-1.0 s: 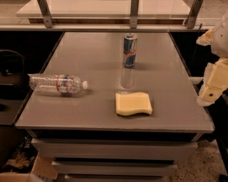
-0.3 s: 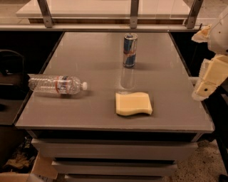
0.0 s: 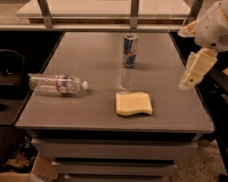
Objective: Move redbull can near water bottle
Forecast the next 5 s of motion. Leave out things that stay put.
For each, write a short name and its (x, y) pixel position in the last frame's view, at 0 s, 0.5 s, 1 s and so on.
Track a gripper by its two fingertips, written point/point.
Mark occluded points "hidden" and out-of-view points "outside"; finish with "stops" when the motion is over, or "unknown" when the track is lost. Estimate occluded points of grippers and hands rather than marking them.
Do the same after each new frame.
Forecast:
Red Bull can: (130, 50) (130, 50) (130, 50) (130, 50) (130, 50) (130, 50) (130, 50) (128, 51) (126, 51) (116, 53) (101, 57)
robot gripper: (182, 87)/(179, 33) (163, 79)/(161, 31) (148, 74)/(148, 31) (141, 71)/(142, 31) (141, 71)/(142, 31) (138, 70)/(140, 32) (134, 71)/(137, 35) (127, 66)/(131, 42) (122, 60)/(127, 45) (113, 61)/(117, 47) (99, 65)/(103, 50)

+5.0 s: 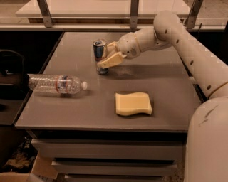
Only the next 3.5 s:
Red Bull can: (101, 57) (91, 61) (89, 62) stops
robot gripper: (99, 65)/(103, 50) (90, 70)/(93, 54) (88, 72)/(91, 55) (87, 73)/(90, 56) (87, 74)/(90, 57) (88, 76)/(91, 56) (93, 80)/(92, 53) (96, 84)/(93, 52)

